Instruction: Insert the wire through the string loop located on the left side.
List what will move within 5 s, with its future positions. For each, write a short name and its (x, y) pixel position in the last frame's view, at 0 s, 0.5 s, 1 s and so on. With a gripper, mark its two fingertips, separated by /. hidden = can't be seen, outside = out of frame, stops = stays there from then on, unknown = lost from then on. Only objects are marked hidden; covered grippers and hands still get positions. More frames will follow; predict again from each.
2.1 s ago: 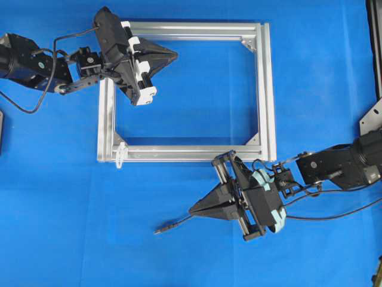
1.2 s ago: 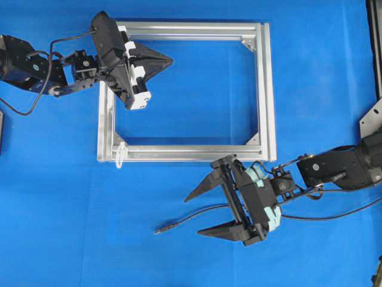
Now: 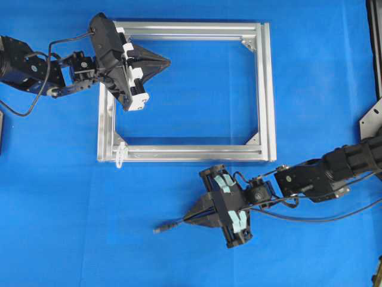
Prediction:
black wire with plug: (269, 215) (268, 215) (267, 212) (266, 211) (266, 211) (266, 211) (266, 201) (264, 183) (262, 169) (256, 172) (249, 176)
robot's right gripper: (186, 224)/(186, 222) (185, 220)/(185, 219) (186, 218)/(186, 218) (186, 218)/(186, 217) (186, 218)/(186, 217) (186, 218)/(186, 217) (186, 218)/(186, 217) (186, 191)/(186, 191) (183, 145)/(183, 144) (168, 151)/(168, 150) (154, 151)/(154, 151)

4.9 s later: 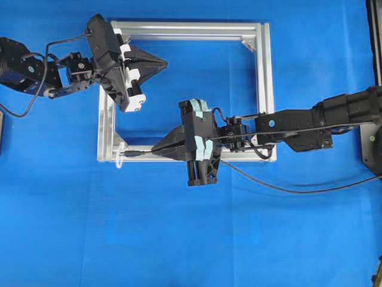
black wire with plug: (249, 176) (249, 176) (249, 176) (249, 176) (249, 176) (249, 177) (248, 177) (240, 176) (234, 176) stops
robot's left gripper: (164, 64)/(165, 67) (163, 64)/(164, 67) (163, 65)/(164, 67) (163, 65)/(164, 67) (163, 65)/(164, 67) (163, 65)/(164, 67) (163, 65)/(164, 67) (163, 65)/(164, 67) (163, 65)/(163, 67) (161, 64)/(162, 67) (125, 75)/(125, 77)
robot's right gripper: (154, 152)/(154, 151) (155, 151)/(155, 151) (155, 152)/(155, 151) (155, 152)/(155, 151) (155, 152)/(155, 151) (155, 152)/(155, 152) (155, 152)/(155, 152) (132, 153)/(132, 153) (122, 151)/(122, 150) stops

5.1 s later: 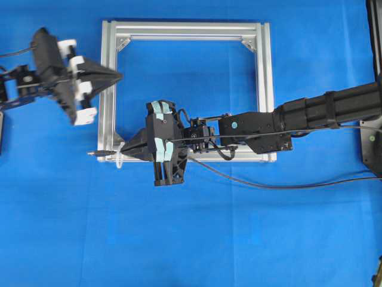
robot's left gripper: (115, 77)/(115, 80) (81, 79)/(82, 81) (81, 110)/(81, 113) (69, 148)/(68, 151) (73, 131)/(64, 169) (86, 131)/(77, 172) (105, 136)/(98, 175) (105, 136)/(98, 175) (104, 137)/(98, 173) (102, 151)/(101, 156) (102, 150)/(101, 156)

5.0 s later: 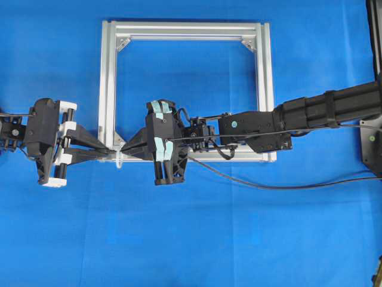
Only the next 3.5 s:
black wire with plug: (233, 176) (227, 177) (221, 178) (215, 179) (209, 178) (203, 177) (204, 177) (208, 176)
robot's left gripper: (102, 150)/(101, 156) (102, 151)/(101, 156) (95, 149)/(94, 155) (65, 146)/(64, 152) (35, 142)/(33, 148) (32, 142)/(31, 148) (32, 141)/(30, 149) (36, 126)/(26, 163)
robot's right gripper: (123, 150)/(123, 149) (124, 162)/(125, 135) (125, 168)/(127, 130) (129, 169)/(131, 131) stops

